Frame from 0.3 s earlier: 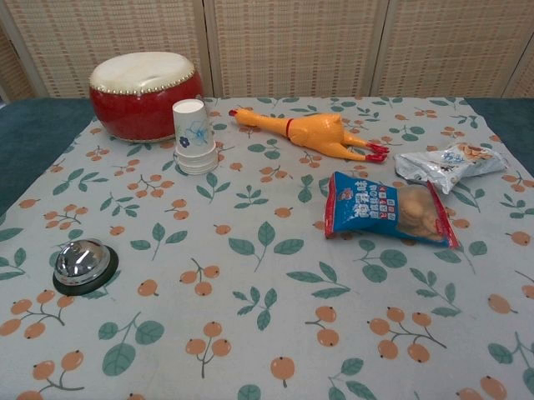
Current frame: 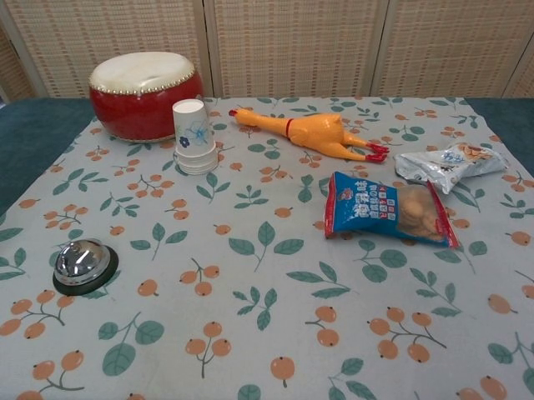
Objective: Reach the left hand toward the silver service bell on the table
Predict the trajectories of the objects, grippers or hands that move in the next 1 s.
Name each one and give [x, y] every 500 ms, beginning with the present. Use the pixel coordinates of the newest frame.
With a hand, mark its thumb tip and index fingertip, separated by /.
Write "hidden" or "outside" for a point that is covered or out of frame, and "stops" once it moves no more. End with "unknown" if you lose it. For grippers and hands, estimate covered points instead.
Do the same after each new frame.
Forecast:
left robot hand: outside [0, 173]/[25, 138] [45, 227]/[112, 190]

